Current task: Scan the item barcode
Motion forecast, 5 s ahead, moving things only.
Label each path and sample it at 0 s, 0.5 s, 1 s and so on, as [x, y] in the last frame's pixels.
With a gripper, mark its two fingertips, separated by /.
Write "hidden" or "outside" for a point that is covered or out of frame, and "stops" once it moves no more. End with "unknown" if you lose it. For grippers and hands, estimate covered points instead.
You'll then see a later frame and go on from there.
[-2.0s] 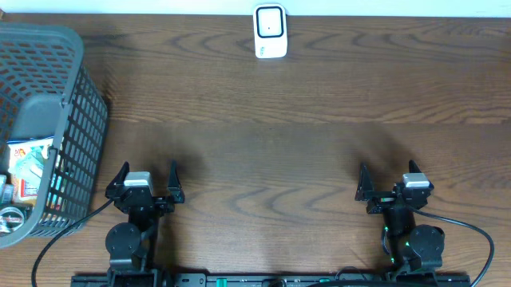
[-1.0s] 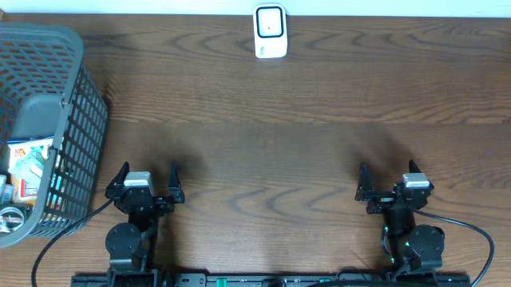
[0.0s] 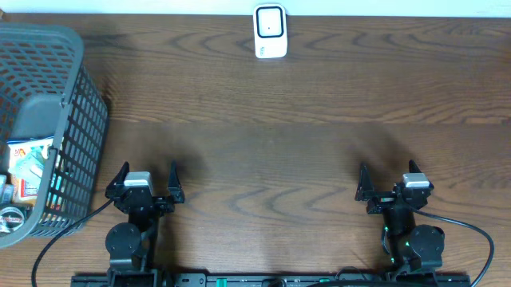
robot's left gripper: [129, 164]/[172, 163] [129, 164]/[172, 163] [150, 161]/[190, 167] [161, 152]/[202, 179] [127, 132]/[181, 163] [38, 43]/[101, 40] outside outside outside/[20, 150] [15, 185]/[43, 153] [29, 189]/[51, 163]

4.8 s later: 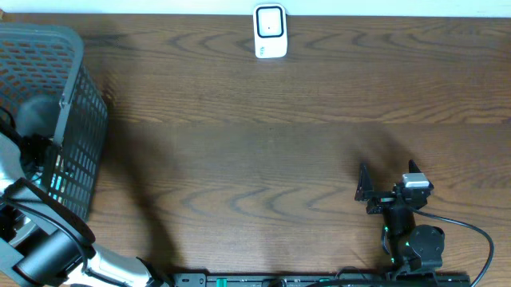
light teal wrapped packet: [29, 165] hidden hidden [32, 95] [148, 72] [258, 89] [278, 99] [297, 109] [305, 112] stops
robot's left gripper: [23, 190]/[50, 158] [38, 177]/[41, 174] [13, 160]/[14, 157] outside [169, 64]/[171, 64] [277, 98]/[279, 98] [283, 101]/[310, 101] [186, 58]/[218, 53] outside/[5, 104] outside/[13, 139] [24, 169]/[56, 154]

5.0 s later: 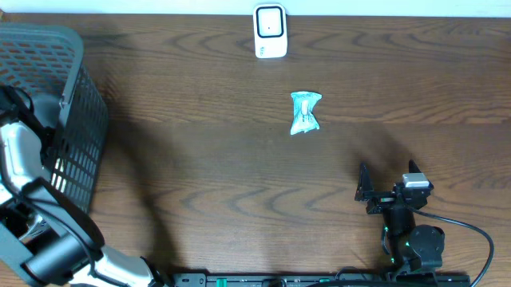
colourful snack bag: [34, 171] [34, 171] hidden hidden [56, 128] [62, 128] [65, 140] [64, 141] [50, 128] [34, 109] [48, 65]
robot's left gripper: [24, 169]/[56, 154] [30, 171]/[66, 158] [19, 171]/[54, 160] [38, 167]/[39, 167] [9, 96]/[11, 96] outside/[8, 73] outside/[21, 126] [46, 164]/[77, 142] [63, 149]/[66, 146] [15, 116]/[18, 112] [17, 68]/[19, 63]

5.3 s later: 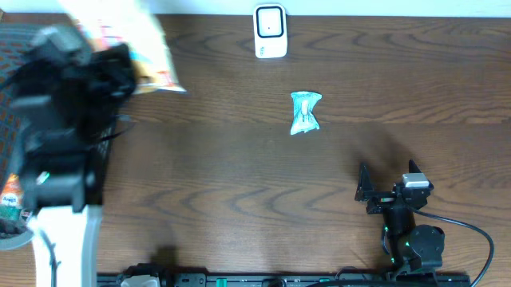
colourful snack bag: [128, 44] [244, 77] [263, 103] [267, 110] stops
robot's left gripper: [125, 51]/[128, 48] [238, 92]/[242, 91] [253, 116]/[276, 105] [212, 61]/[241, 52] outside/[29, 99] outside outside/[17, 178] [3, 205]/[21, 178] [15, 196]/[29, 173] [30, 193]/[35, 184] [12, 178]/[13, 176]

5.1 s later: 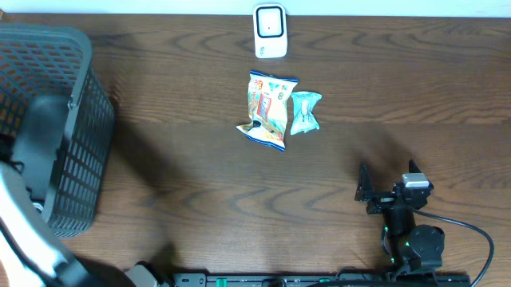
orange tissue pack: hidden hidden [187, 54] [224, 77] [222, 83] stops
robot's left gripper: outside [63, 58]/[64, 57] [190, 70]/[192, 69] [209, 82]/[227, 82] [181, 54]/[210, 55] outside/[29, 89] outside/[4, 168] [5, 199]/[24, 174] [6, 203]/[19, 184] [12, 201]/[13, 200] outside

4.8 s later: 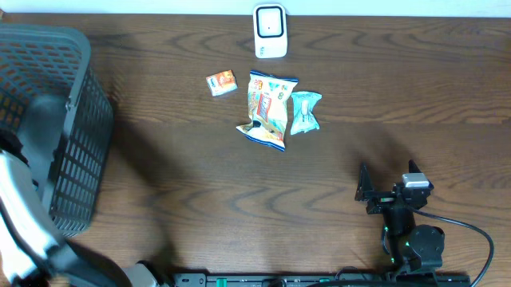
robot's left gripper: outside outside outside/[19, 154] [14, 191]/[31, 170] [15, 198]/[21, 188] [6, 181]/[8, 179] [15, 67]/[17, 65] [174, 52]/[177, 51] [221, 81]/[232, 79] [212, 78]/[236, 74] [87, 75]/[117, 60]

